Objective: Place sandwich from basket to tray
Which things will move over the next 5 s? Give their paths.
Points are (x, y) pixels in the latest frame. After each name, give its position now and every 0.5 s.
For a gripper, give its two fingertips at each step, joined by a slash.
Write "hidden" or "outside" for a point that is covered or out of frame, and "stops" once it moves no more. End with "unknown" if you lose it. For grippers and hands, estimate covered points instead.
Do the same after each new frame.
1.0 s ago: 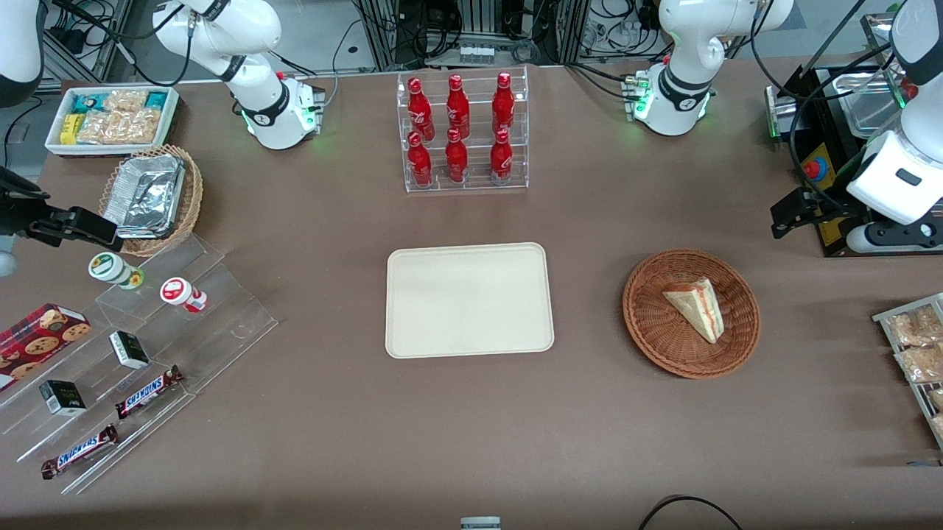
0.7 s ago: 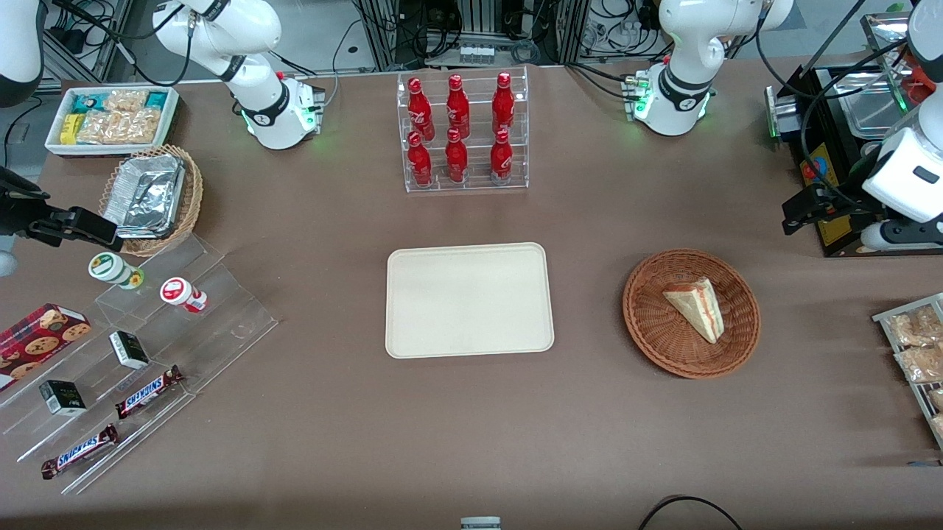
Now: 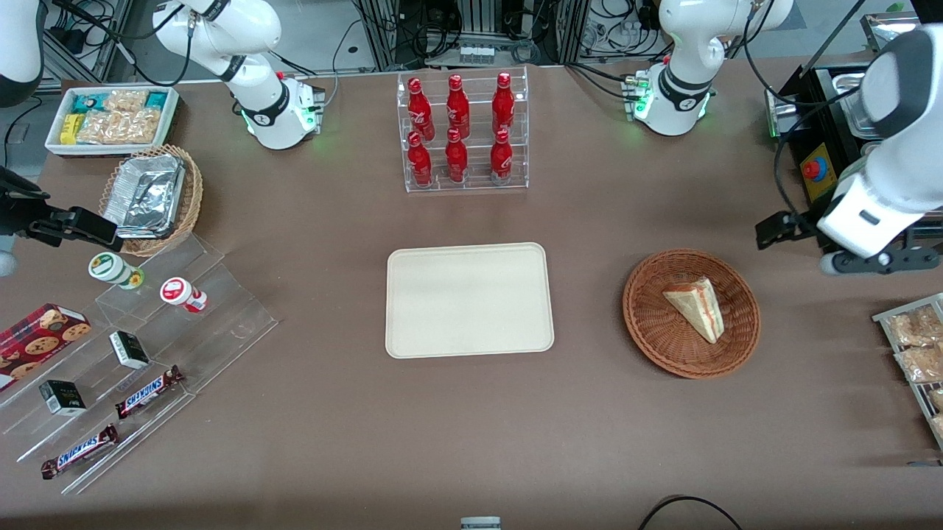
triangular sandwich: (697, 308) (697, 308) (697, 308) (697, 308) (695, 311) (690, 319) (624, 318) (528, 314) (485, 307) (471, 303) (469, 302)
gripper: (761, 244)/(816, 241) (726, 288)/(766, 271) (701, 296)/(735, 277) (689, 301)/(721, 283) (687, 301)/(707, 290) (692, 307)/(702, 303) (619, 300)/(627, 299) (523, 288)/(531, 287) (481, 282)/(488, 282) (469, 283)/(475, 284) (466, 287)/(475, 287)

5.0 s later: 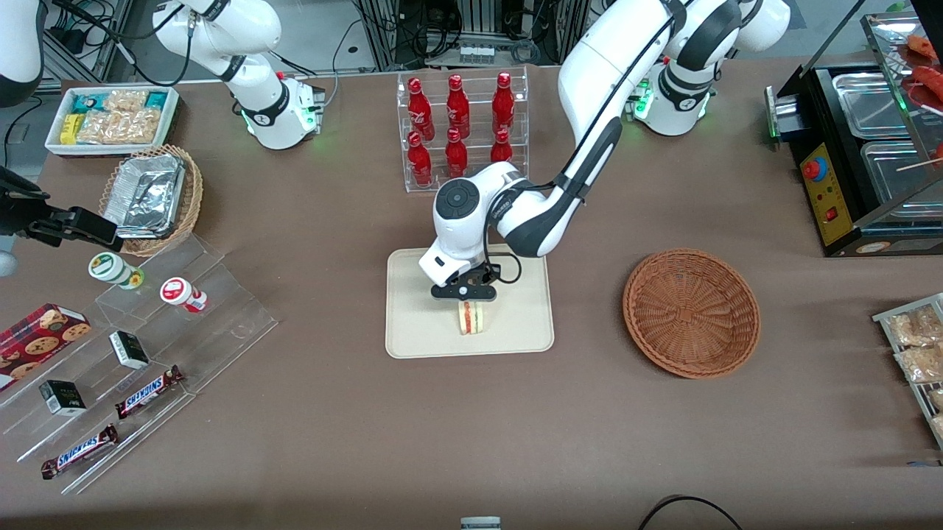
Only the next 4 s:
gripper: (465, 287)/(476, 287) (445, 287)/(483, 287) (481, 279)/(528, 272) (577, 268)/(631, 261) (665, 252)/(723, 246) (731, 231)/(792, 224) (785, 218)/(844, 208) (796, 210)/(856, 204) (793, 211)/(854, 206)

